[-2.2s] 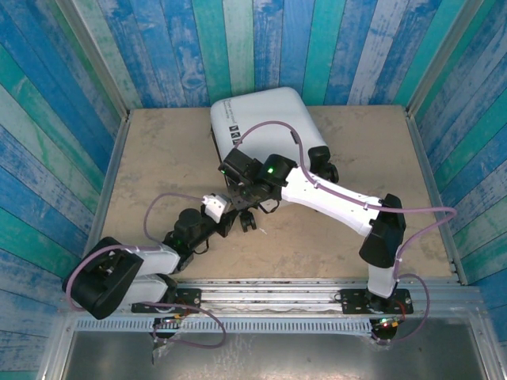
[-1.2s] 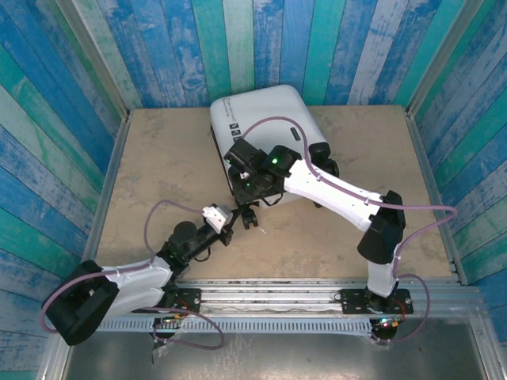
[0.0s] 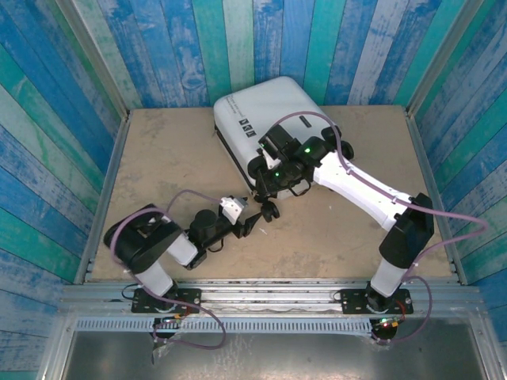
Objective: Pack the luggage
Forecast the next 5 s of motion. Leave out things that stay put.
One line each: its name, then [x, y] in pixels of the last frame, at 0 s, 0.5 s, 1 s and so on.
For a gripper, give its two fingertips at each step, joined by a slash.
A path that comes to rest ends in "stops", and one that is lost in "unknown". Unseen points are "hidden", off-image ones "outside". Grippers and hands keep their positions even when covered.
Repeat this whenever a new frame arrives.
white hard-shell suitcase: [277, 139] [278, 139] [280, 139] [280, 139] [280, 139] [278, 141] [273, 147] [267, 147] [267, 147] [267, 148] [261, 150]
robot's left gripper: [248, 200]/[261, 213] [255, 194]/[265, 204] [261, 194]/[269, 202] [259, 196]/[265, 202] [265, 197]/[265, 197] [271, 200]/[272, 200] [280, 198]/[280, 199] [281, 198]/[281, 198] [283, 199]/[284, 199] [286, 199]/[287, 199] [289, 198]/[290, 199]
robot's right gripper: [261, 187]/[272, 184] [266, 187]/[277, 184] [268, 187]/[279, 184] [268, 187]/[279, 184] [267, 187]/[278, 184] [258, 191]/[270, 188] [234, 196]/[246, 194] [239, 182]/[260, 176] [321, 174]/[344, 174] [322, 176]/[330, 175] [313, 182]/[324, 180]

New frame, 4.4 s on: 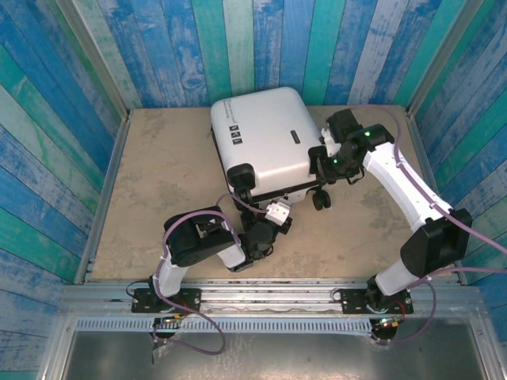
white hard-shell suitcase: [269, 147] [262, 150] [256, 152] [250, 154] [248, 154] [246, 154] stops
robot's left gripper: [286, 199]/[286, 199] [288, 199]/[289, 199] [296, 197]/[296, 197] [299, 197]/[300, 197] [303, 199]/[322, 210] [275, 186]/[304, 196] [273, 169]/[307, 179] [275, 199]/[305, 205] [275, 193]/[301, 193] [284, 191]/[297, 191] [285, 188]/[297, 187]
robot's right gripper: [319, 177]/[332, 175] [318, 179]/[328, 177] [297, 187]/[308, 186] [291, 189]/[303, 188] [279, 191]/[298, 189] [318, 161]/[341, 157] [338, 183]/[363, 177] [324, 197]/[346, 188] [318, 200]/[338, 193] [300, 212]/[318, 202] [292, 219]/[309, 207]

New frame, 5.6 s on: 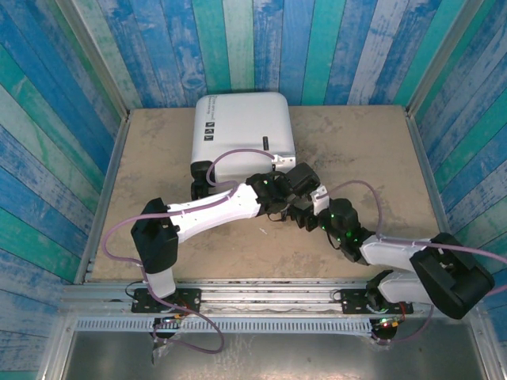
white hard-shell suitcase: [243, 150] [243, 150] [243, 149] [246, 147] [251, 149] [254, 152] [269, 158] [269, 165] [256, 171] stops
robot's left gripper: [285, 188]/[298, 187] [285, 188]/[298, 187] [283, 185]/[296, 185] [278, 187]/[290, 190] [266, 193]/[276, 200] [264, 197]/[275, 204] [264, 204]/[273, 214] [254, 212]/[261, 224] [233, 213]/[243, 231] [189, 169]/[218, 174] [171, 210]/[186, 204]
robot's right gripper: [291, 206]/[308, 195] [287, 198]/[294, 193] [291, 196]/[291, 196] [296, 196]/[296, 196] [291, 199]/[292, 199] [305, 188]/[306, 188] [336, 166]/[336, 166] [344, 155]/[344, 155] [350, 125]/[355, 126] [333, 112]/[336, 113] [313, 129]/[317, 130]

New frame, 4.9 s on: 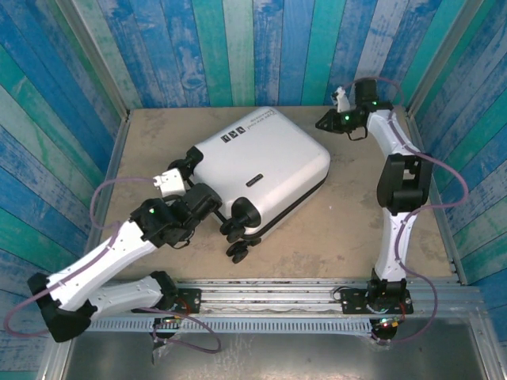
white hard-shell suitcase: [255, 173] [259, 169] [247, 161] [221, 160] [218, 159] [215, 159] [214, 158] [215, 158] [215, 158] [215, 153] [214, 150]
robot's left gripper: [173, 201]/[191, 194] [187, 189]/[201, 184] [180, 131]/[198, 127] [167, 119]/[197, 114] [152, 163]/[179, 152] [154, 172]/[181, 161] [158, 172]/[183, 162] [172, 157]/[190, 152] [202, 153]/[216, 150] [202, 151]/[208, 149] [204, 147]/[208, 146]
robot's right gripper: [316, 125]/[320, 126] [312, 146]/[316, 146] [315, 172]/[320, 170] [291, 189]/[302, 182] [262, 219]/[272, 206] [256, 215]/[262, 204] [258, 210]/[258, 210] [263, 209]/[263, 209] [264, 208]/[264, 208] [270, 199]/[270, 199] [274, 191]/[274, 191]

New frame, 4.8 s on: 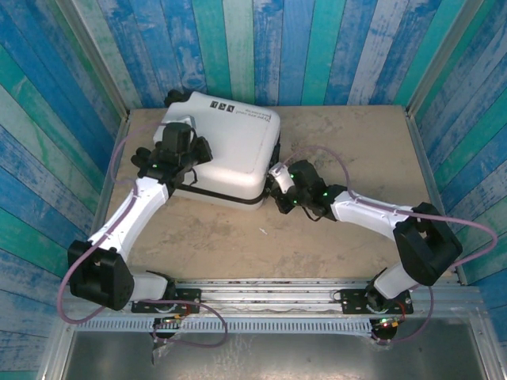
white hard-shell suitcase: [215, 150] [214, 148] [213, 146] [212, 145] [210, 144] [209, 142] [208, 141] [207, 139] stops
robot's left gripper: [203, 148]/[207, 147] [204, 147]/[207, 146] [201, 144]/[206, 142] [189, 147]/[204, 144] [207, 150]/[222, 148] [207, 150]/[222, 148] [209, 149]/[222, 148] [210, 146]/[221, 144] [205, 148]/[218, 146] [178, 163]/[205, 159] [181, 202]/[198, 192]
robot's right gripper: [273, 193]/[273, 193] [274, 189]/[274, 189] [275, 183]/[275, 183] [273, 184]/[273, 183] [272, 182]/[272, 182] [270, 177]/[270, 177] [272, 173]/[272, 173] [272, 167]/[272, 167] [282, 148]/[290, 148] [276, 135]/[284, 138] [262, 140]/[267, 141]

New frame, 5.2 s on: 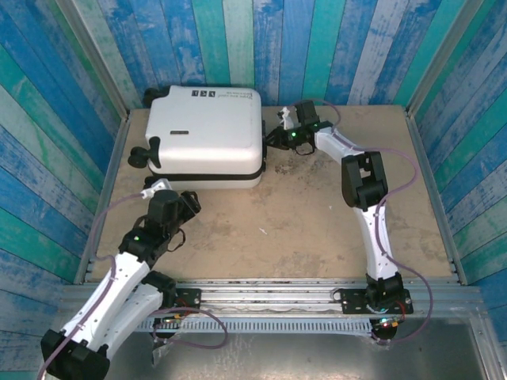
white hard-shell suitcase: [202, 138] [202, 138] [219, 150] [238, 164] stops
robot's left gripper: [179, 205]/[195, 194] [183, 211]/[198, 201] [187, 203]/[202, 193] [183, 194]/[198, 185] [180, 170]/[200, 166] [205, 165]/[231, 168] [214, 160]/[240, 166] [220, 158]/[245, 163] [224, 158]/[247, 164] [230, 161]/[252, 167] [232, 162]/[254, 167]
robot's right gripper: [263, 144]/[266, 145] [261, 144]/[264, 144] [282, 167]/[284, 167] [295, 193]/[298, 193] [303, 210]/[313, 209] [288, 232]/[299, 218] [276, 228]/[284, 214] [280, 221]/[283, 214] [280, 219]/[281, 216] stops

